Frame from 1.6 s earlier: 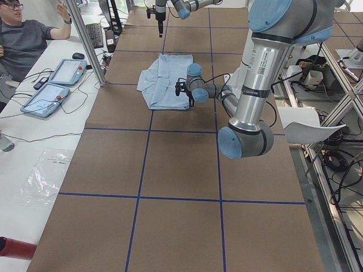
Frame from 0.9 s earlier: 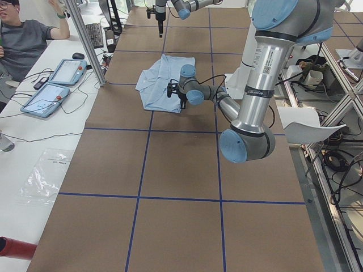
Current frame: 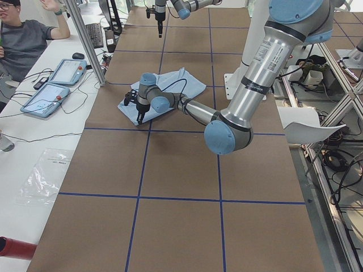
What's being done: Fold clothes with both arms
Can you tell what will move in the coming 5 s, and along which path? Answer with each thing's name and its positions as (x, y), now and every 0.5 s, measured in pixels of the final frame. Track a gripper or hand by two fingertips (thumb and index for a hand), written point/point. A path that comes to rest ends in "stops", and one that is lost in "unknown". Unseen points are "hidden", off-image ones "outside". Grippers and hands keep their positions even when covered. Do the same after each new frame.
light blue shirt: (161, 96) (158, 99) (154, 101) (153, 102) (153, 102) (153, 102) (153, 102) (156, 99) (162, 91) (167, 86) (167, 86)
hand (person's left) on the right: (41, 6)/(41, 0) (34, 11)/(32, 6) (26, 17)/(22, 12) (24, 18)/(20, 13) stops
robot's left gripper: (140, 123)/(140, 123) (120, 122)/(120, 122) (123, 125)/(127, 119) (128, 124)/(134, 113) (130, 123)/(135, 111) (130, 123)/(136, 111) (130, 123)/(136, 111) (130, 123)/(136, 111) (131, 123)/(137, 111) (133, 121)/(138, 109) (135, 122)/(140, 110)
robot's right gripper: (160, 38)/(160, 32) (162, 40)/(162, 34) (162, 55)/(163, 48) (153, 73)/(158, 67) (152, 80)/(158, 75) (154, 82)/(159, 77) (155, 81)/(156, 80) (162, 75)/(162, 75) (176, 67)/(176, 67) (175, 64)/(176, 63) (171, 60)/(173, 54)

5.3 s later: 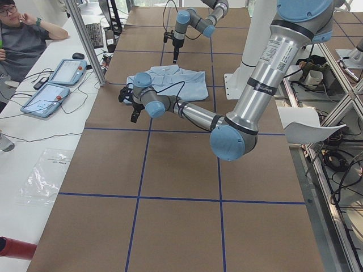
hand (person's left) on the right: (23, 20)/(18, 16) (24, 20)/(19, 15) (24, 20)/(19, 15) (25, 19)/(19, 15) (25, 18)/(19, 14) (29, 15)/(23, 11) (34, 11)/(27, 5) (31, 10)/(24, 4) (30, 12)/(23, 7) (28, 13)/(23, 9) (27, 14)/(23, 12)
robot's right gripper: (175, 63)/(175, 56) (187, 72)/(184, 64) (193, 74)/(188, 65) (198, 76)/(192, 67) (199, 77)/(193, 69) (199, 77)/(193, 69) (196, 73)/(190, 66) (195, 61)/(189, 52) (195, 60)/(189, 52) (186, 74)/(182, 65) (179, 81)/(175, 72)

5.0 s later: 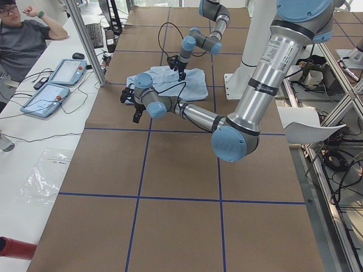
hand (person's right) on the left: outside outside (1, 50)/(2, 52) (1, 51)/(3, 53) (1, 51)/(2, 54) (0, 51)/(2, 53) (3, 47)/(4, 49) (11, 35)/(12, 34) (20, 23)/(20, 20) (24, 14)/(25, 11) (24, 10)/(26, 8)
hand (person's left) on the right: (27, 14)/(23, 12) (30, 9)/(27, 5) (30, 7)/(28, 3) (26, 14)/(22, 10) (25, 16)/(20, 13) (26, 15)/(21, 12) (27, 14)/(22, 12) (28, 13)/(23, 11) (28, 12)/(24, 10) (29, 13)/(25, 11) (28, 15)/(24, 14)
robot's right gripper: (179, 81)/(175, 71) (174, 82)/(170, 72) (173, 81)/(169, 71) (173, 81)/(169, 71) (169, 76)/(165, 65) (166, 66)/(162, 55) (166, 72)/(162, 62) (170, 80)/(166, 70) (172, 82)/(168, 72) (171, 81)/(167, 71) (167, 75)/(163, 65)

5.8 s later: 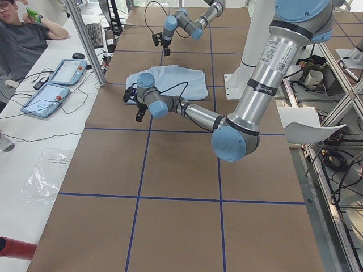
hand (person's right) on the left: (24, 3)/(28, 4) (17, 34)/(20, 36) (10, 65)/(13, 69) (5, 91)/(6, 96) (5, 91)/(8, 96) (6, 90)/(9, 96) (6, 90)/(9, 96) (4, 91)/(6, 97) stops
hand (person's left) on the right: (27, 19)/(24, 20) (26, 21)/(23, 21) (26, 22)/(21, 23) (26, 24)/(20, 25) stops
robot's left gripper: (140, 121)/(146, 109) (156, 113)/(160, 101) (186, 102)/(187, 89) (201, 100)/(199, 89) (205, 100)/(203, 90) (205, 101)/(204, 92) (205, 100)/(204, 94) (204, 98)/(204, 95) (204, 96)/(204, 96) stops
robot's right gripper: (165, 56)/(162, 46) (168, 58)/(167, 51) (179, 55)/(181, 50) (183, 55)/(184, 50) (183, 55)/(185, 50) (184, 56)/(185, 51) (184, 56)/(186, 51) (185, 57)/(187, 52) (191, 61)/(195, 57) (198, 69)/(205, 65) (198, 74)/(206, 71)

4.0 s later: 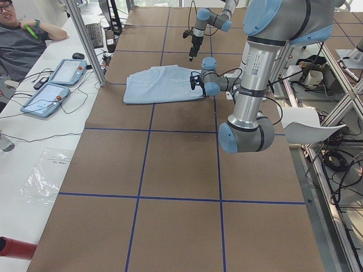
light blue shirt: (167, 86) (167, 85) (167, 85) (167, 85) (167, 85) (169, 85) (174, 84) (178, 84) (181, 84) (178, 84) (176, 84)
robot's left gripper: (204, 96)/(204, 96) (204, 96)/(204, 96) (204, 95)/(204, 95) (204, 94)/(204, 94) (204, 94)/(204, 94) (204, 94)/(204, 94) (206, 90)/(206, 90) (212, 79)/(212, 79) (216, 71)/(216, 70) (204, 70)/(204, 70) (188, 73)/(188, 73)
robot's right gripper: (191, 61)/(194, 57) (198, 69)/(205, 65) (198, 74)/(206, 71) (197, 77)/(205, 74) (197, 78)/(204, 76) (199, 78)/(200, 78) (199, 75)/(199, 75) (206, 66)/(206, 66) (212, 55)/(212, 55) (201, 57)/(201, 57) (180, 60)/(180, 60)

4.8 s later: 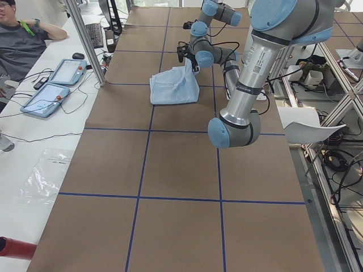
light blue shirt: (176, 84) (175, 85) (173, 85) (171, 85) (170, 85) (168, 86) stops
robot's left gripper: (194, 71)/(193, 71) (177, 79)/(177, 79) (168, 87)/(168, 87) (161, 92)/(161, 92) (157, 95)/(157, 95) (155, 94)/(155, 94) (151, 93)/(151, 93) (149, 96)/(150, 88) (158, 100)/(159, 90) (152, 101)/(153, 92) (140, 102)/(142, 93)
robot's right gripper: (187, 58)/(188, 58) (167, 66)/(167, 66) (160, 76)/(160, 75) (159, 78)/(159, 78) (160, 79)/(160, 79) (157, 80)/(160, 78) (154, 76)/(156, 75) (149, 71)/(153, 67) (148, 67)/(152, 60) stops

